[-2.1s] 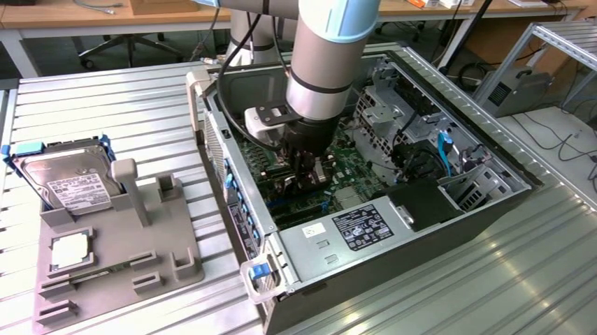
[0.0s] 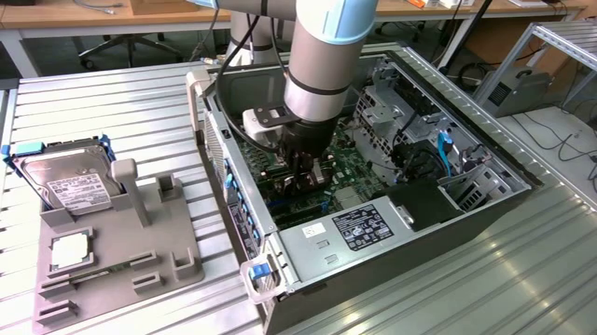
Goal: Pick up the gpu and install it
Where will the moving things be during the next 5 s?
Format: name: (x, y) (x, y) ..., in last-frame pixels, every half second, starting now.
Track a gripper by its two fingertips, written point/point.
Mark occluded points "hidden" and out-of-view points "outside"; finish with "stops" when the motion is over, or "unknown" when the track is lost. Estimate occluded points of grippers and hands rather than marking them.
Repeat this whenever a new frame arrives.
black two-finger gripper: (304, 188)/(301, 182) (304, 188)/(301, 182) (304, 188)/(301, 182) (304, 188)/(301, 182) (304, 188)/(301, 182) (304, 189)/(301, 183) (303, 189)/(300, 183) (303, 192)/(297, 180) (303, 195)/(294, 177) (302, 198)/(291, 174) (303, 198)/(289, 169)

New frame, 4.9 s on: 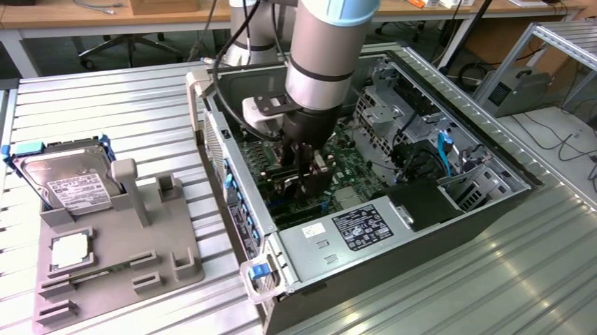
black two-finger gripper: (302, 200)/(289, 171) (305, 191)/(289, 159) (307, 179)/(291, 146) (311, 166)/(293, 132) (315, 149)/(297, 117) (320, 144)/(301, 112) (325, 142)/(305, 111) stops

